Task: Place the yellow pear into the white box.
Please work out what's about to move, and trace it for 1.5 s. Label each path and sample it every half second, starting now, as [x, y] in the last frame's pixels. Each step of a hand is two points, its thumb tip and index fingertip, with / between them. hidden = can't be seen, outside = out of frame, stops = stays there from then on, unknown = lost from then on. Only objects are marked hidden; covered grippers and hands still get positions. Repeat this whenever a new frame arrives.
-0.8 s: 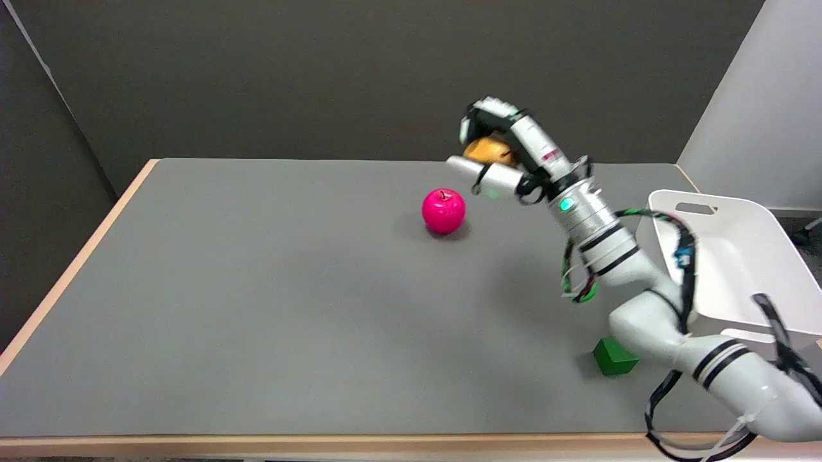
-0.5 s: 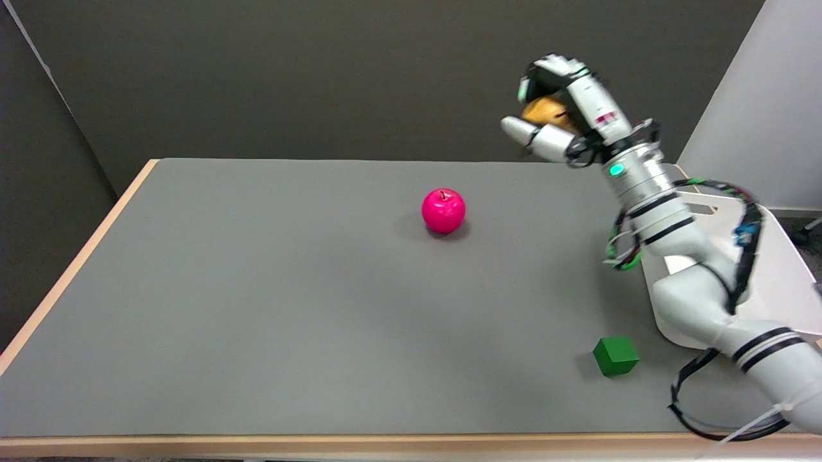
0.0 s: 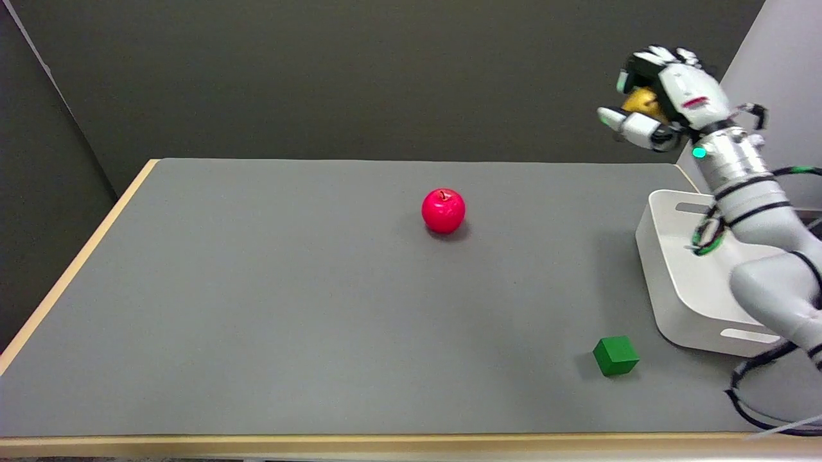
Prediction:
yellow pear: [649, 108] [719, 164] [742, 204] [743, 258]
white robot hand: [600, 112]/[620, 90] [673, 167]/[694, 148] [693, 204]/[716, 188] [683, 209]/[730, 155]

